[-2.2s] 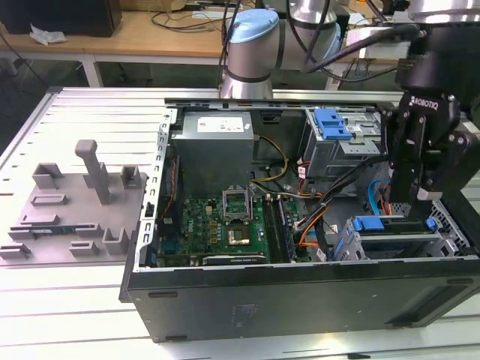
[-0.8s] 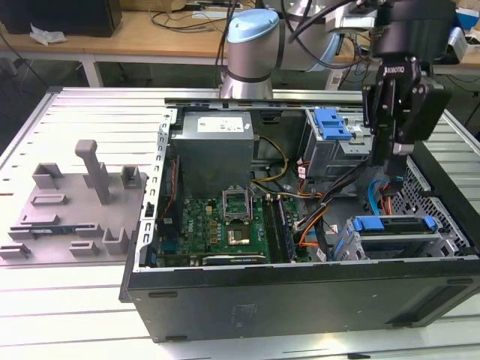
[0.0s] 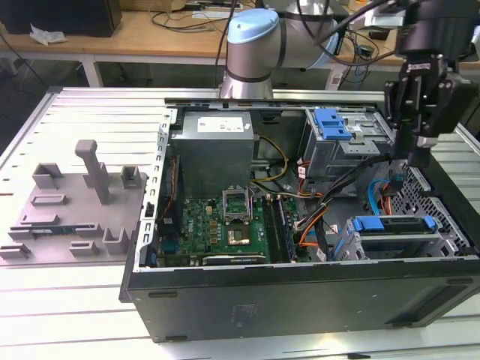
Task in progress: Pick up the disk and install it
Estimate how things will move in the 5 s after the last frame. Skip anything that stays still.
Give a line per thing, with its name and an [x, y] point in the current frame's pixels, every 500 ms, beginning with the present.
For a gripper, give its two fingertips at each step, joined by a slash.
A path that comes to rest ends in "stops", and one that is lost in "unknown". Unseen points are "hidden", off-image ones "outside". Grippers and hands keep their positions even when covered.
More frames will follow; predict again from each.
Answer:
gripper: [400, 158]/[415, 165] [404, 152]/[420, 157] [400, 148]/[414, 153] [395, 152]/[407, 157] [396, 156]/[408, 161] [394, 160]/[406, 165] [393, 162]/[404, 167] [394, 163]/[406, 167] [394, 165]/[406, 169] [395, 168]/[405, 171] [397, 171]/[402, 172]

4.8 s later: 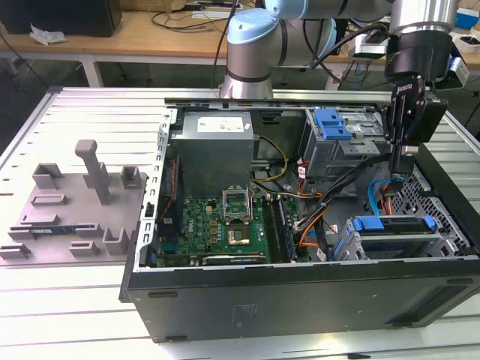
gripper: [396, 170]/[403, 172] [397, 172]/[401, 173] [396, 172]/[400, 173] [395, 172]/[399, 173] [395, 170]/[397, 171] [395, 170]/[397, 171] [396, 172]/[398, 173] [397, 173]/[400, 174] [399, 175]/[401, 176] [402, 182]/[404, 183] [401, 186]/[404, 187]

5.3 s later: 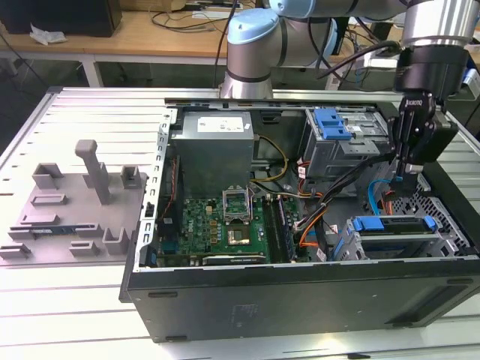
black SATA power connector: [396, 194] [396, 194] [398, 195] [403, 198] [409, 201] [408, 204] [406, 203] [405, 200] [406, 201] [408, 203] [410, 204]
gripper: [402, 187]/[404, 189] [401, 187]/[403, 188] [402, 187]/[404, 189] [405, 190]/[408, 192] [409, 198]/[412, 200] [409, 202]/[412, 204] [404, 198]/[406, 201] [404, 194]/[406, 196] [405, 196]/[407, 199] [408, 199]/[410, 201] [409, 199]/[411, 202]

